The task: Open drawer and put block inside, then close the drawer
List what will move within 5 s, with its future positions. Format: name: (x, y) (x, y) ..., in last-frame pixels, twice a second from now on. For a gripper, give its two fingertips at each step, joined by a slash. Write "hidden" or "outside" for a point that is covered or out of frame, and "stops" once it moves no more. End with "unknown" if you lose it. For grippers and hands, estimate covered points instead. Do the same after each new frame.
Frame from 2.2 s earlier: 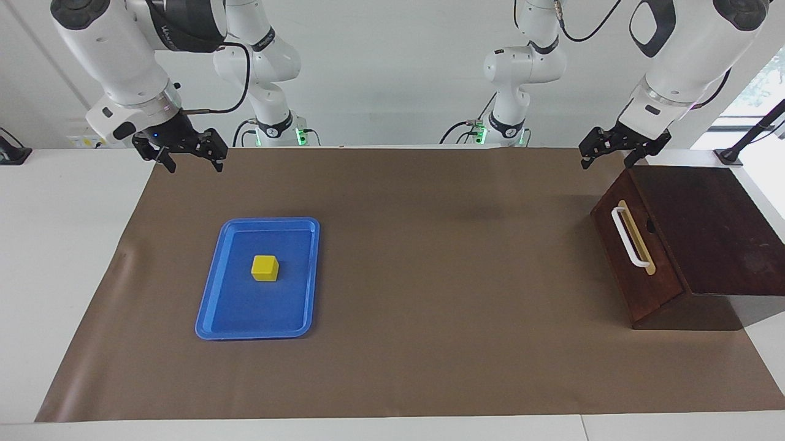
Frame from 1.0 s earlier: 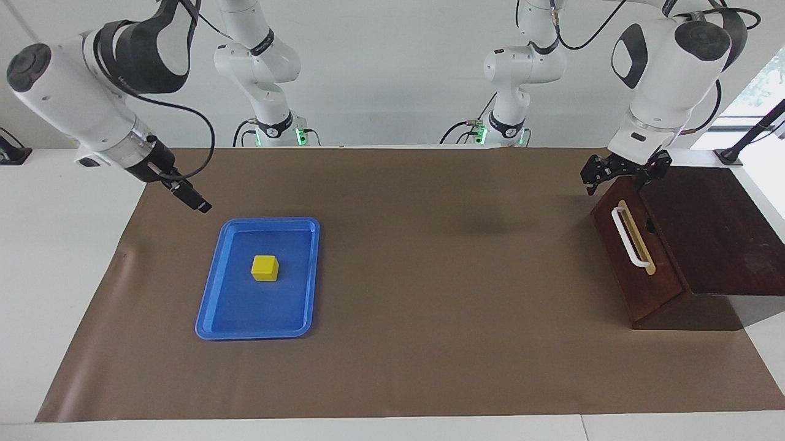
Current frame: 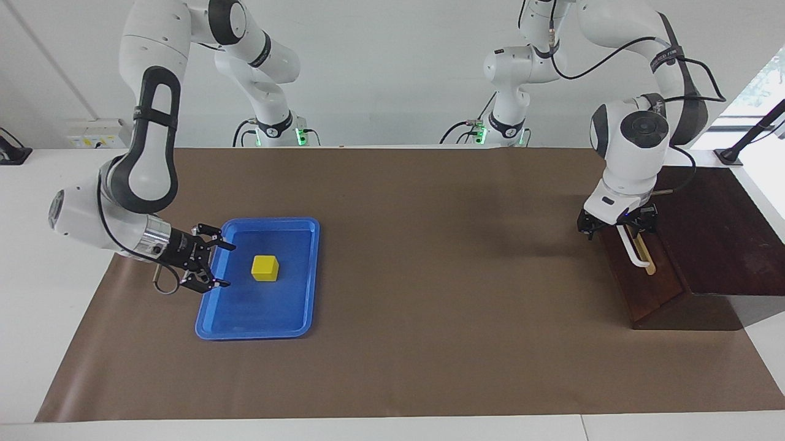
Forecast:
yellow block: (265, 268) (265, 268) (265, 268) (265, 268) (265, 268) (265, 268) (265, 268) (267, 265) (268, 261) (321, 251) (370, 242)
wooden drawer with white handle: (682, 244) (682, 244) (680, 244) (656, 244) (631, 244) (623, 244) stops
robot's left gripper: (592, 237)/(633, 235) (593, 241)/(632, 239) (588, 244)/(627, 242) (562, 248)/(600, 245) (539, 248)/(577, 245) (532, 247)/(570, 244) (541, 240)/(581, 234) (535, 228)/(570, 216) (535, 224)/(548, 196) (522, 220)/(514, 188) (479, 226)/(466, 194)
robot's right gripper: (234, 250)/(229, 284) (245, 249)/(241, 282) (248, 254)/(241, 286) (257, 256)/(250, 287) (261, 255)/(255, 285) (262, 254)/(256, 284) (263, 256)/(258, 283) (265, 261)/(262, 278) (266, 258)/(264, 276) (314, 249)/(317, 266) (374, 240)/(377, 258)

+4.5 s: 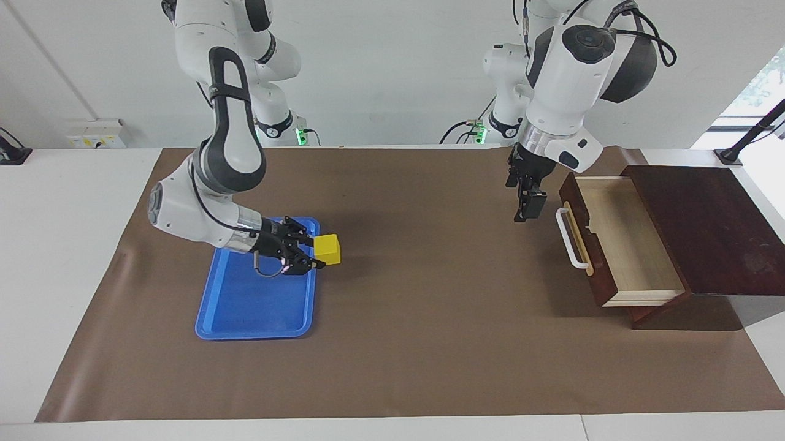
yellow block: (326, 250) (375, 241) (414, 233) (415, 235) (415, 236) (419, 236) (418, 236) (419, 235) (424, 239) (489, 224) (580, 215)
robot's left gripper: (520, 220)/(511, 188) (472, 234)/(458, 201) (440, 234)/(428, 203) (434, 240)/(424, 209) (430, 248)/(421, 217) (422, 252)/(415, 222) (424, 252)/(419, 221) (426, 249)/(423, 230) (427, 249)/(424, 231) (491, 236)/(487, 216) (617, 218)/(610, 197)
robot's right gripper: (321, 247)/(323, 265) (381, 238)/(383, 257) (405, 228)/(407, 248) (406, 231)/(408, 250) (406, 231)/(407, 251) (411, 231)/(412, 251) (411, 232)/(413, 251) (413, 230)/(414, 249) (408, 227)/(410, 257) (347, 230)/(346, 264) (267, 206)/(279, 233)

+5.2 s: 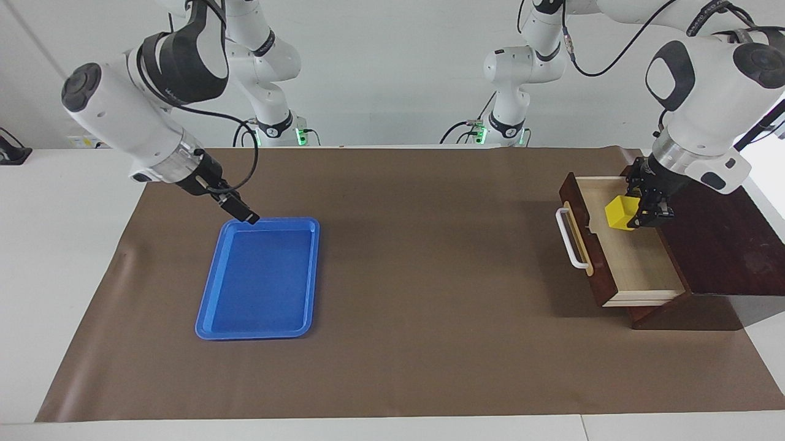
yellow block: (622, 213) (618, 230) (610, 234) (611, 233) (613, 234) (615, 234) (626, 234) hidden hidden hidden hidden
wooden drawer with white handle: (623, 244) (623, 244) (623, 244) (623, 244) (623, 244) (624, 244) (635, 244) (672, 244) (680, 244) stops
robot's left gripper: (633, 226)/(627, 206) (629, 243)/(624, 224) (619, 245)/(614, 227) (629, 247)/(621, 215) (594, 241)/(586, 209) (577, 244)/(569, 213) (599, 246)/(590, 216) (642, 246)/(629, 216) (652, 244)/(638, 214) (634, 226)/(633, 196) (604, 185)/(633, 168)
robot's right gripper: (233, 196)/(253, 217) (197, 164)/(235, 172) (186, 167)/(229, 167) (184, 170)/(228, 168) stops

